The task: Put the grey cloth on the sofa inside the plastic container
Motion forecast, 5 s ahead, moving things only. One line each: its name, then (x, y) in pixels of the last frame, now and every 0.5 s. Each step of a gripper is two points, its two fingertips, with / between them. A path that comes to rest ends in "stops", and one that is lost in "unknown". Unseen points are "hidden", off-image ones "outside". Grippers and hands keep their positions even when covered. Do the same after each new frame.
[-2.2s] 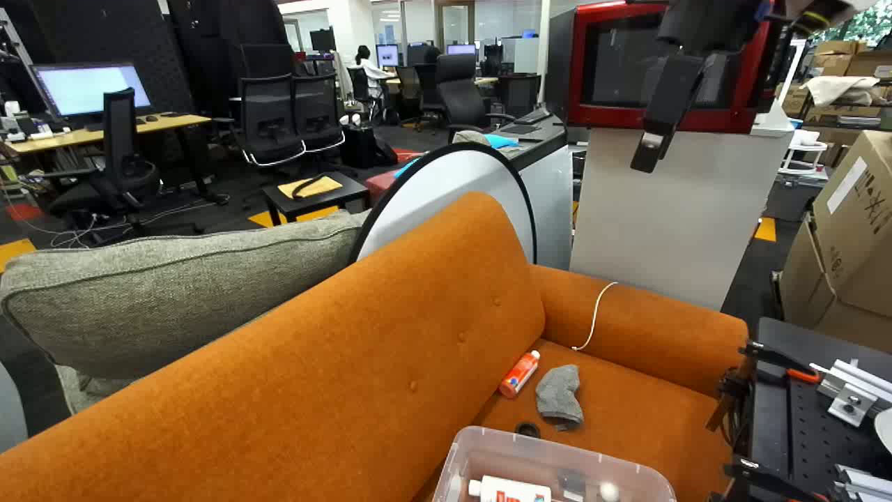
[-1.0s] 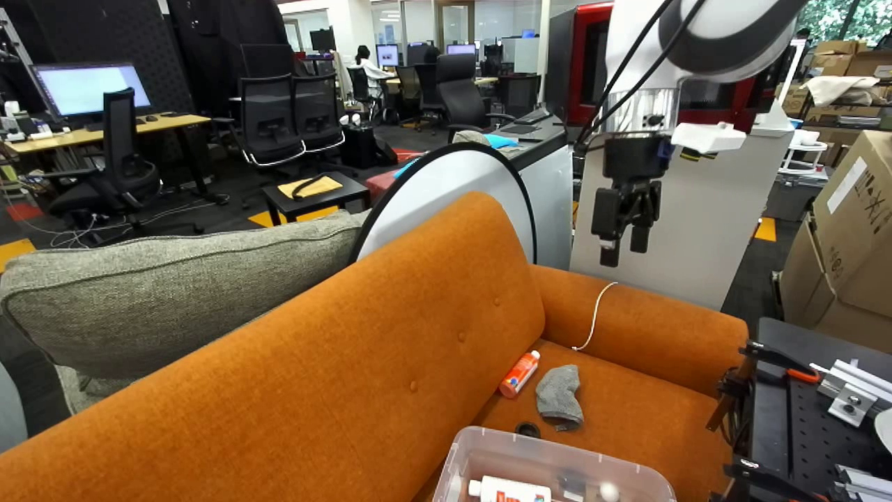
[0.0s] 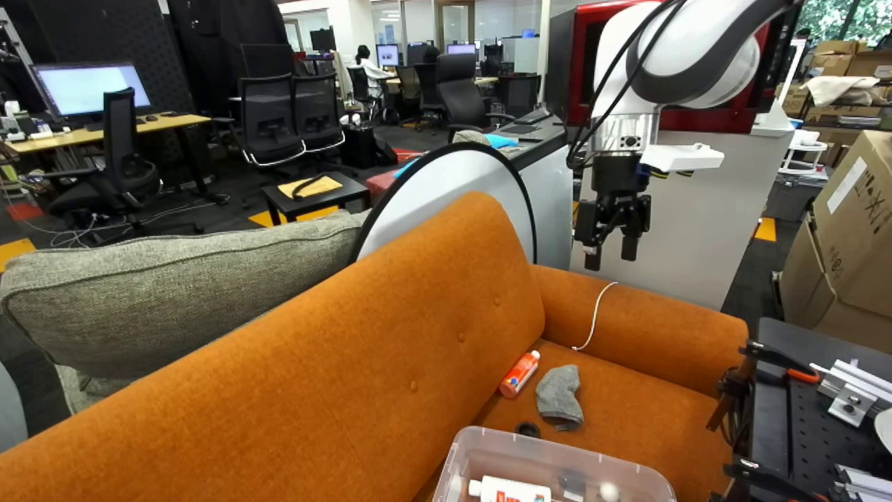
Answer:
gripper: (625, 259)/(594, 269) (642, 292)/(603, 295) (640, 302)/(601, 306) (640, 306)/(602, 310) (629, 334)/(589, 337) (626, 341)/(587, 344) (627, 345)/(588, 348) (616, 359)/(578, 362) (609, 368)/(571, 371) (609, 368)/(572, 371) (606, 378)/(569, 381)

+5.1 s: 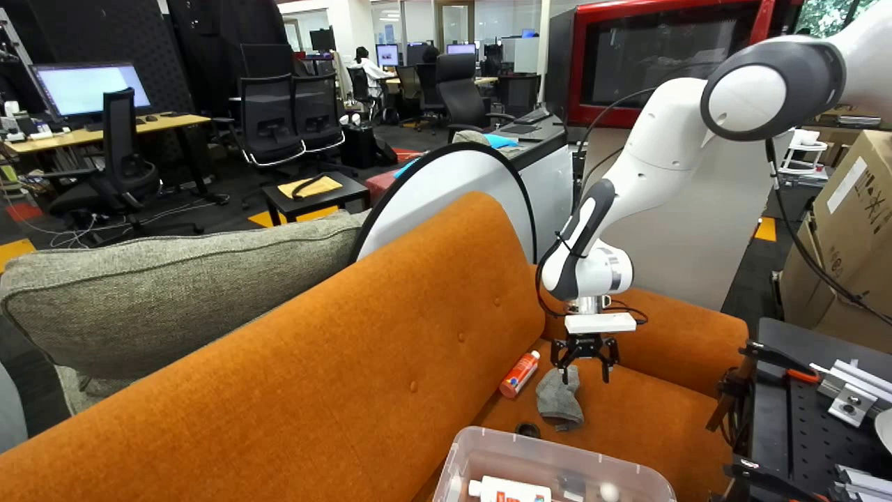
grey cloth: (559, 396) (559, 396) (559, 396) (559, 396) (559, 396) (558, 396) (559, 396) (561, 395) (567, 398) (572, 401) (617, 469)
gripper: (605, 379)/(569, 382) (602, 383)/(566, 385) (601, 383)/(566, 385) (594, 384)/(559, 383) (589, 387)/(556, 385) (582, 388)/(554, 385) (573, 388)/(563, 387) (566, 374)/(563, 374) (566, 359)/(563, 359) (569, 381)/(567, 381) (610, 449)/(608, 450)

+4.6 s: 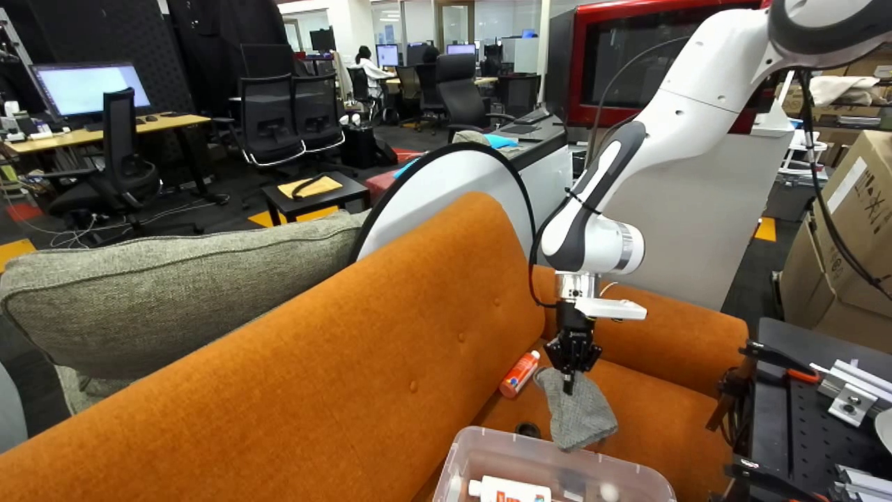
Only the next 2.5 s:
grey cloth: (576, 409) (617, 472) (616, 490) hidden hidden hidden
gripper: (573, 391)/(570, 391) (621, 463)/(619, 464) outside outside outside (594, 493)/outside

